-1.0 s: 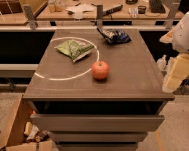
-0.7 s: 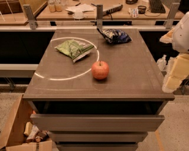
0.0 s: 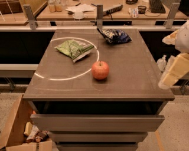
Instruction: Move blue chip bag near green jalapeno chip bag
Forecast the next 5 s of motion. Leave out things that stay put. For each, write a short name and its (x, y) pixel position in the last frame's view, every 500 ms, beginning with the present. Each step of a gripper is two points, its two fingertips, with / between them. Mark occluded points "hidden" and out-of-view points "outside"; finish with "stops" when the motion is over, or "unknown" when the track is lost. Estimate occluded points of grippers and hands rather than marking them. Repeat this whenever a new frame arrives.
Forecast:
blue chip bag: (115, 36) (115, 36) (115, 36) (115, 36) (115, 36) (115, 36) (115, 36) (111, 35) (108, 35) (106, 35) (104, 35)
robot gripper: (161, 86)/(163, 41) (145, 74)/(157, 38) (136, 63)/(153, 32) (130, 57)/(150, 29) (123, 55)/(141, 29) (116, 54)/(132, 29) (109, 53)/(123, 30) (107, 47)/(118, 31) (108, 40)/(113, 32) (108, 40)/(111, 35) (107, 40)/(108, 37)

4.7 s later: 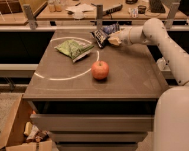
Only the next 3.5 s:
blue chip bag: (106, 35) (103, 35) (94, 39) (86, 44) (83, 46) (84, 44) stops
green jalapeno chip bag: (74, 50) (74, 50) (72, 51) (69, 52) (66, 53) stops
robot gripper: (108, 40)/(110, 36) (106, 41)/(107, 37) (99, 41)/(100, 38) (91, 43)/(92, 39) (88, 45)/(89, 41) (88, 54)/(91, 36) (93, 49)/(100, 26) (96, 43)/(107, 19)

